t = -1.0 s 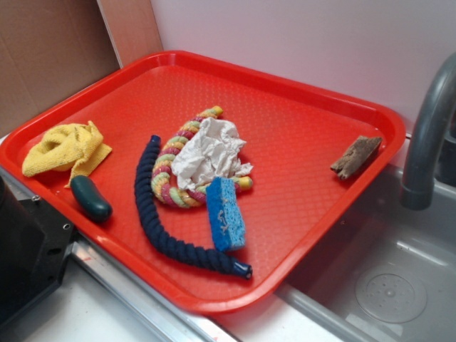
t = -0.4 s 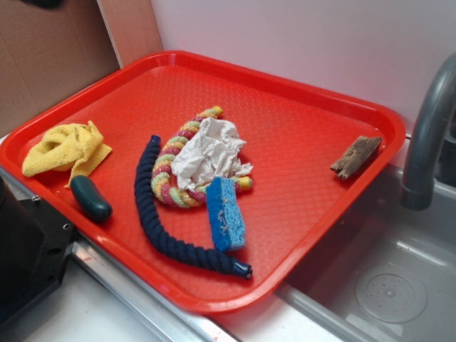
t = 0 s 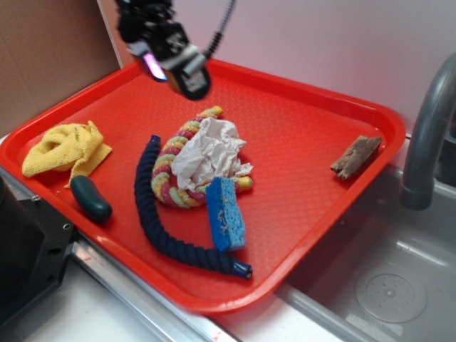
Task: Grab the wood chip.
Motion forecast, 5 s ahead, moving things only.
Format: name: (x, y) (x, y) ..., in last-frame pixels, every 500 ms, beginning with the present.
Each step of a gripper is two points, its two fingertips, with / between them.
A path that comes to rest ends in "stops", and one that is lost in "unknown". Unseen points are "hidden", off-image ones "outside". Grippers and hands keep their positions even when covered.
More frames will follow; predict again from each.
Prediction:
brown wood chip: (356, 157) (356, 157) (356, 157) (357, 156) (361, 154) (360, 149) (358, 149) (358, 150) (356, 149) (360, 143) hidden
robot's right gripper: (173, 91)/(199, 107) (207, 102)/(230, 121) (262, 118)/(280, 147) (309, 139)/(324, 172) (341, 151)/(358, 185) (351, 162)/(371, 196) (296, 159)/(319, 189) (319, 149)/(343, 182) (339, 159)/(364, 193) (334, 149)/(360, 177) (364, 156)/(384, 177)

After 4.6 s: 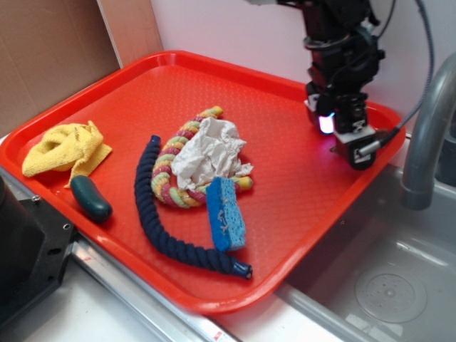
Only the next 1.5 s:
robot's right gripper: (340, 147)/(367, 174) (364, 159)/(382, 178) (301, 113)/(319, 126) (163, 14)/(189, 14)

